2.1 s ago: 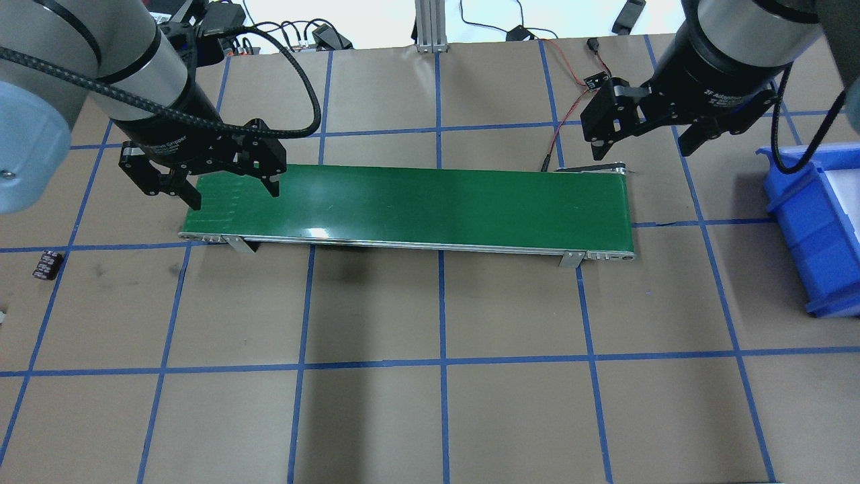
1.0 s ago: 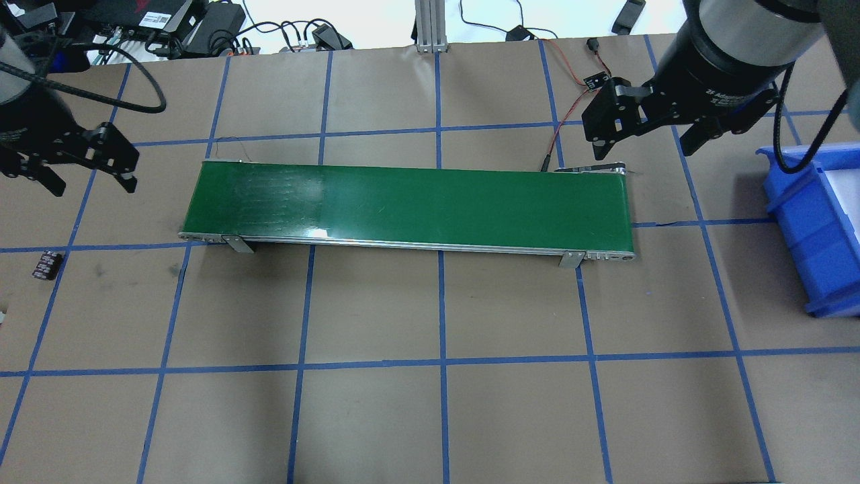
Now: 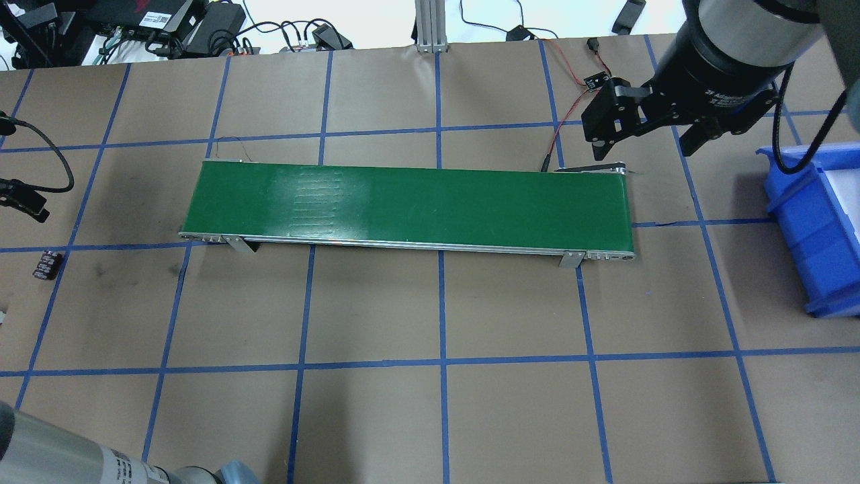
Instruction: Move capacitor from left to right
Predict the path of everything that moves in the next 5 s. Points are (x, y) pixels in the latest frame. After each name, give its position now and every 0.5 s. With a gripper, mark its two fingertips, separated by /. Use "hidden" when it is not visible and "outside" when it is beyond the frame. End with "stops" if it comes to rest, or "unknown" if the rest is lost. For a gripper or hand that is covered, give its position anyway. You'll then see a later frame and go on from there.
small black capacitor: (48, 265) (48, 265) (48, 265) (48, 265) (48, 265) (48, 265) (46, 265) (41, 261) (41, 234) (91, 210) (202, 196)
robot's left gripper: outside/(43, 218) (2, 230)/(46, 238) (21, 244)/(62, 251) (27, 251)/(67, 257) (29, 255)/(67, 261) (31, 267)/(63, 271) (36, 268)/(57, 271) (34, 267)/(49, 269) (34, 237)/(51, 239) (113, 203)/(132, 203) (199, 198)/(217, 198)

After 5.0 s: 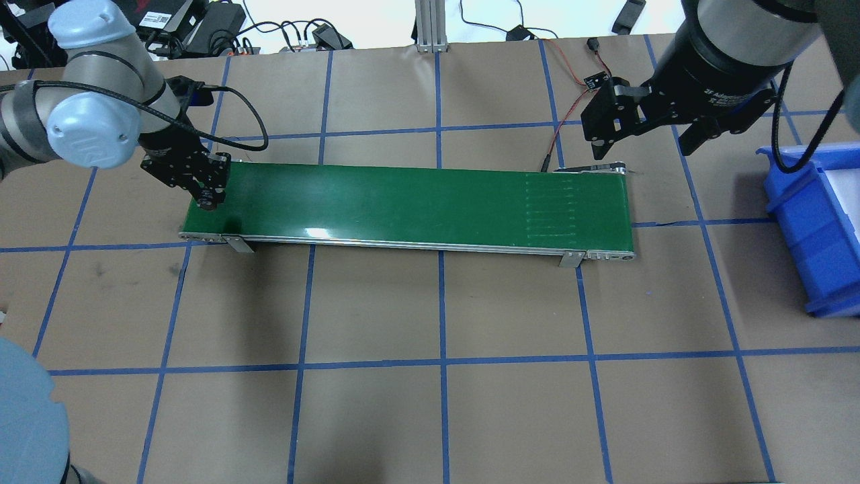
small black capacitor: (208, 195) (246, 191) (250, 185) (251, 181) (254, 178) (283, 181) (307, 183) (325, 184) (343, 185) (367, 186) (394, 186)
robot's left gripper: (202, 198)/(220, 198) (239, 196)/(256, 196) (245, 189)/(262, 189) (245, 181)/(262, 181) (244, 180)/(262, 180) (240, 179)/(264, 178) (239, 171)/(281, 169) (226, 170)/(288, 167) (200, 159)/(270, 155) (194, 151)/(265, 147) (198, 133)/(268, 129)
robot's right gripper: (599, 150)/(678, 148) (599, 150)/(679, 148) (598, 150)/(678, 148) (598, 150)/(677, 148) (598, 150)/(677, 148) (598, 150)/(677, 148) (592, 155)/(668, 153) (566, 156)/(628, 153) (550, 170)/(605, 167) (542, 189)/(590, 189) (540, 199)/(584, 202)

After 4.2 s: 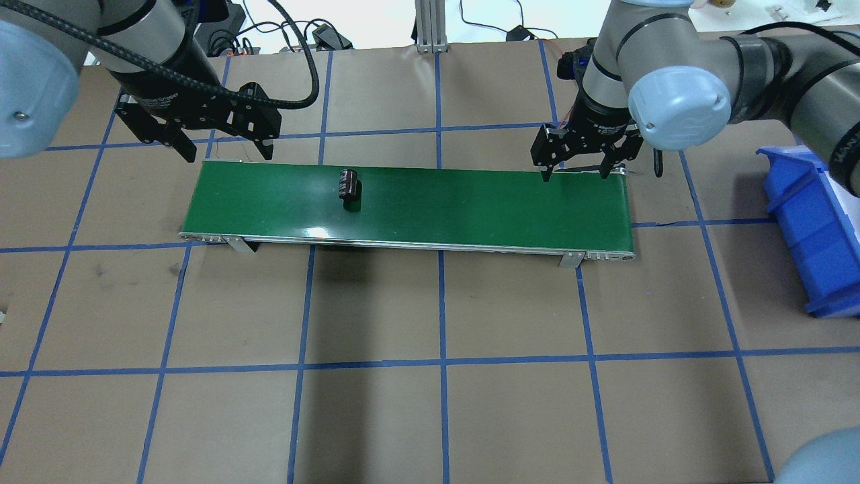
small black capacitor: (349, 186) (376, 186) (403, 186) (430, 187) (456, 187) (479, 188) (504, 189) (528, 193) (634, 179) (749, 163) (843, 149)
robot's left gripper: (197, 156)/(267, 153) (195, 141)/(266, 137) (198, 132)/(268, 128) (206, 135)/(275, 131) stops
robot's right gripper: (548, 175)/(602, 173) (544, 193)/(590, 194) (538, 200)/(582, 203) (538, 193)/(582, 200) (537, 189)/(581, 199) (532, 186)/(577, 198) (512, 182)/(557, 196) (514, 190)/(553, 199) (553, 189)/(570, 190) (667, 156)/(687, 153) (855, 165)/outside

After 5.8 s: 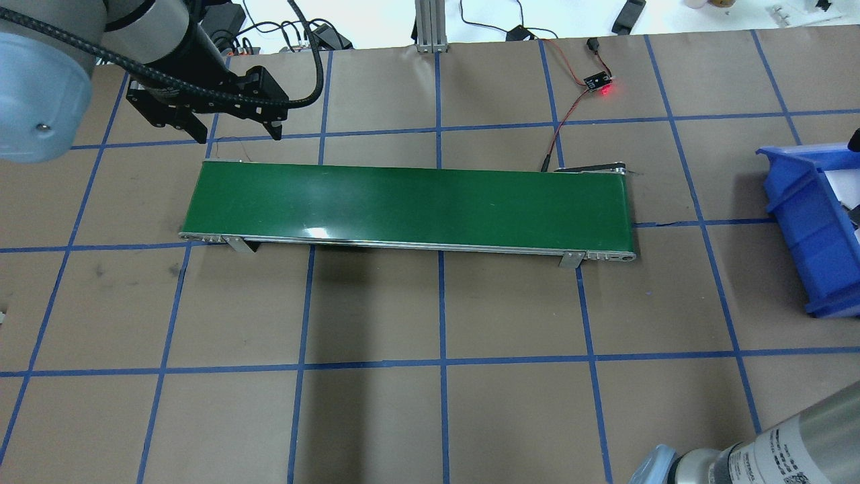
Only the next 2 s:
robot's right gripper: (852, 224)/outside outside (814, 160)/outside (624, 150)/(695, 128) (545, 172)/(619, 157)

